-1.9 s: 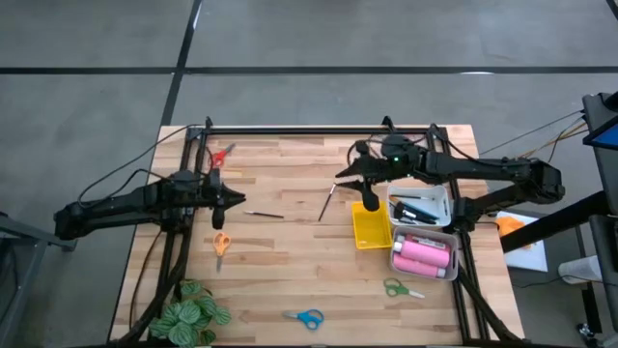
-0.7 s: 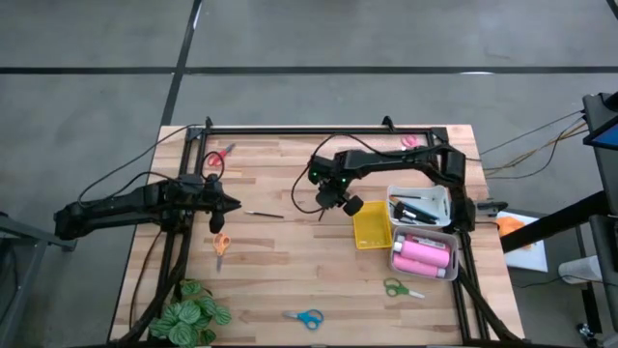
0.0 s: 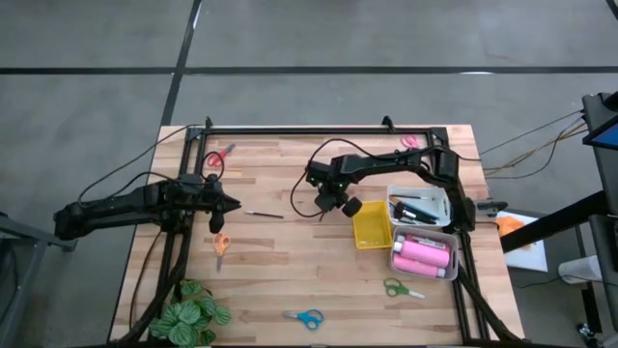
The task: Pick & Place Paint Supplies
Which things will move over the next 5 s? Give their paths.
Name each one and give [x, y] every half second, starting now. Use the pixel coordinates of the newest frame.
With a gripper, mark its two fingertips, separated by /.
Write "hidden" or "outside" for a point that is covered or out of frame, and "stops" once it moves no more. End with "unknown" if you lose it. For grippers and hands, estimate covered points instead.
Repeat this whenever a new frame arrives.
thin black paintbrush: [326, 202] [325, 201] [325, 186] [346, 174] [389, 182] hidden hidden hidden hidden [414, 207] [414, 207]
robot's right gripper: [331, 204]/[327, 200] [330, 204]/[330, 203] [319, 189]/[319, 189] [340, 174]/[340, 173] [394, 182]/[394, 181] [422, 209]/[422, 208] [415, 218]/[415, 218] [412, 222]/[414, 216] [412, 219]/[414, 212] [386, 193]/[389, 186] [365, 178]/[366, 169]

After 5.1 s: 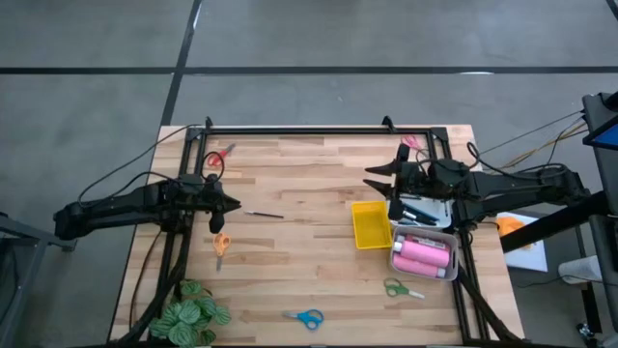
robot's left gripper: [241, 203]/[241, 206] [241, 203]/[241, 206] [241, 203]/[241, 206] [241, 203]/[241, 206] [245, 202]/[245, 206] [247, 190]/[247, 192] [256, 194]/[257, 196] [268, 198]/[269, 209] [266, 205]/[266, 218] [266, 209]/[266, 221] [266, 213]/[266, 213]

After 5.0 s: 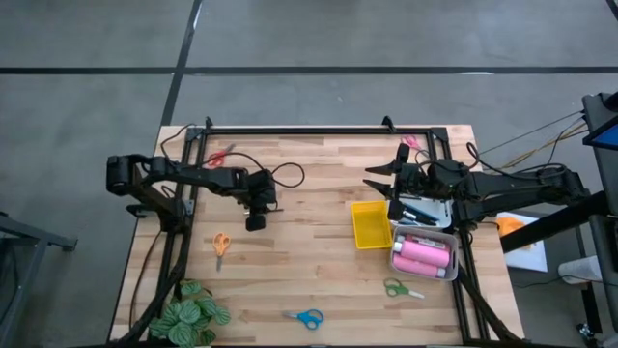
black paintbrush with silver tip: [264, 212] [264, 213] [285, 201] [310, 201] [335, 201] [341, 207] [335, 207] [334, 208] [340, 210] stops
robot's left gripper: [266, 213]/[266, 213] [267, 212]/[267, 213] [286, 201]/[286, 201] [305, 187]/[306, 187] [336, 199]/[337, 199] [342, 203]/[343, 203] [334, 204]/[335, 204] [334, 204]/[335, 204] [333, 205]/[336, 205] [330, 196]/[333, 196] [319, 169]/[322, 171]

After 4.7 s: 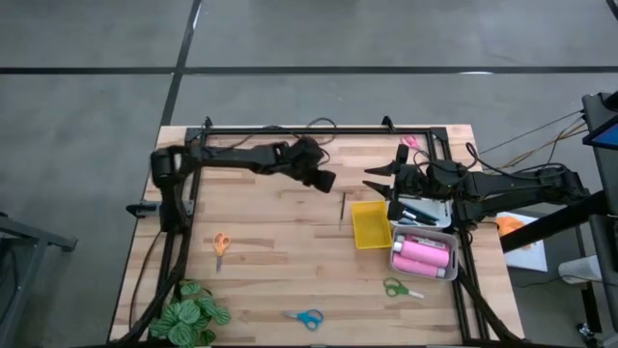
robot's left gripper: [329, 184]/[331, 185] [306, 165]/[307, 167] [264, 171]/[265, 175] [247, 177]/[247, 181] [249, 179]/[249, 183] [251, 189]/[252, 193] [250, 194]/[251, 198] stops
robot's right gripper: [363, 181]/[364, 172] [363, 181]/[364, 172] [363, 181]/[364, 172] [363, 181]/[364, 172] [363, 181]/[364, 172] [363, 181]/[364, 172] [363, 181]/[364, 172] [354, 184]/[355, 175] [345, 195]/[340, 188] [343, 201]/[336, 197] [347, 202]/[341, 199]

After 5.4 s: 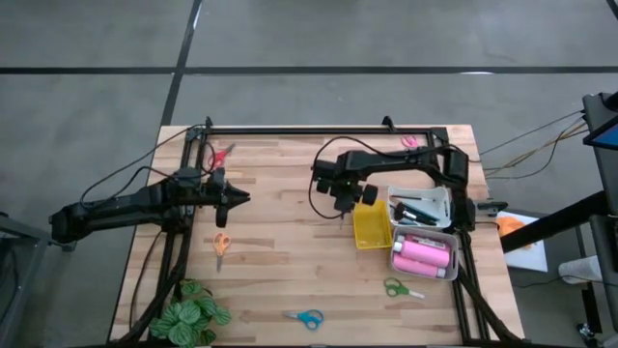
black paintbrush with silver tip: [343, 211] [343, 211] [343, 211] [338, 210] [337, 207] [337, 195] [364, 181] [394, 183] [412, 197] hidden hidden
robot's right gripper: [347, 200]/[340, 198] [346, 203]/[340, 201] [344, 203]/[338, 201] [340, 202]/[340, 202] [340, 200]/[339, 200] [337, 191]/[337, 191] [355, 181]/[355, 181] [397, 184]/[396, 183] [425, 200]/[425, 199] [422, 214]/[422, 213] [417, 218]/[417, 218]

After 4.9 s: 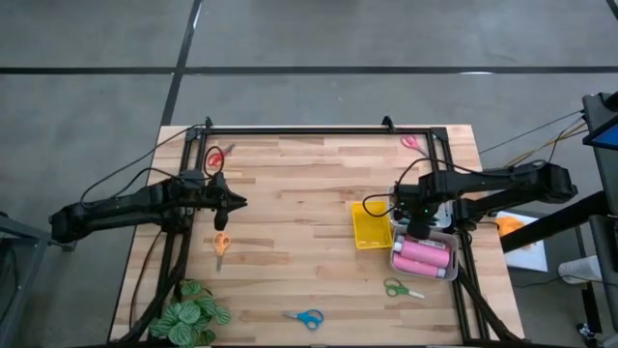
robot's right gripper: [418, 218]/[418, 217] [417, 219]/[418, 216] [416, 218]/[417, 213] [389, 197]/[391, 192] [354, 188]/[354, 183] [340, 195]/[340, 190] [350, 216]/[351, 212] [372, 260]/[372, 254] [391, 277]/[388, 272] [388, 277]/[384, 273] [385, 288]/[381, 284]

